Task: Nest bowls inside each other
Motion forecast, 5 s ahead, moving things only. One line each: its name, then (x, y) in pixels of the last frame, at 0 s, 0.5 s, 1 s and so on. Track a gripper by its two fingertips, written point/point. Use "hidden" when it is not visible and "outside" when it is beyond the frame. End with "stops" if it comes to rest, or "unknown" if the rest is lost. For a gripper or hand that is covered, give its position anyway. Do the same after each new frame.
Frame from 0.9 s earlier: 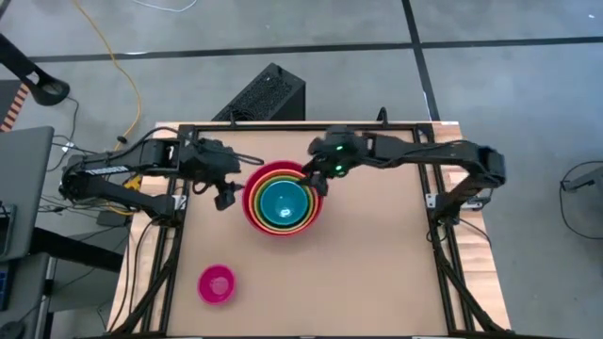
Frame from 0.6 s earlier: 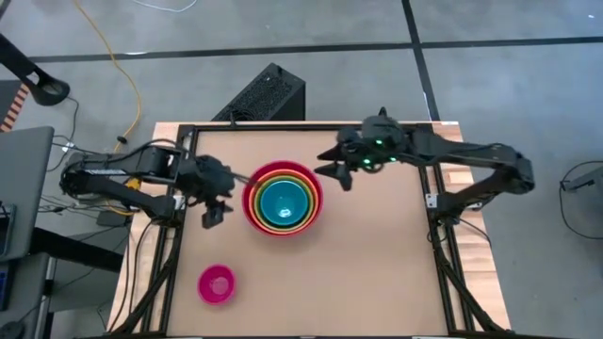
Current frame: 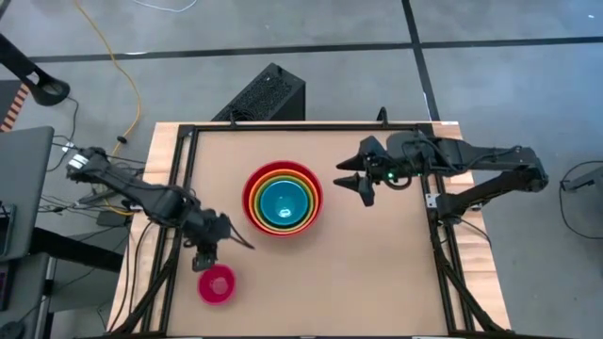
small pink bowl: (217, 284) (217, 284) (217, 284) (217, 286) (217, 288) (229, 282) (248, 271) (265, 231) (280, 208) (286, 207) (283, 203)
robot's left gripper: (217, 249)/(217, 260) (216, 257)/(217, 268) (218, 263)/(218, 272) (218, 264)/(219, 274) (219, 271)/(219, 272) (223, 272)/(223, 272) (240, 260)/(240, 260) (250, 219)/(250, 219) (266, 198)/(266, 198) (275, 194)/(275, 194) (271, 192)/(274, 194)

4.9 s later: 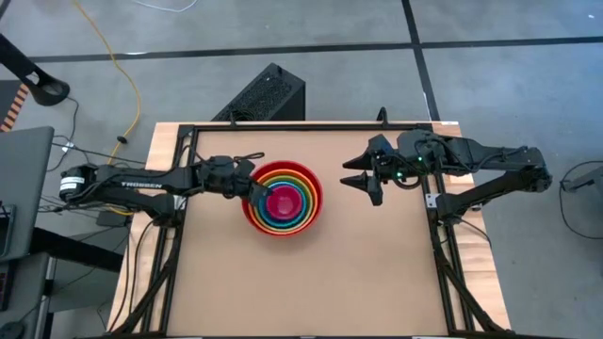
robot's left gripper: (272, 190)/(274, 192) (276, 183)/(279, 186) (259, 157)/(263, 165) (235, 163)/(238, 173) (224, 174)/(227, 183) (218, 175)/(221, 184) (215, 173)/(219, 182) (219, 179)/(223, 187) (222, 177)/(226, 185) (228, 182)/(232, 190) (228, 183)/(232, 190)
robot's right gripper: (341, 181)/(344, 167) (342, 182)/(345, 168) (353, 175)/(357, 160) (369, 178)/(373, 162) (368, 183)/(374, 168) (372, 186)/(378, 173) (383, 187)/(388, 174) (385, 195)/(388, 183) (381, 202)/(385, 190) stops

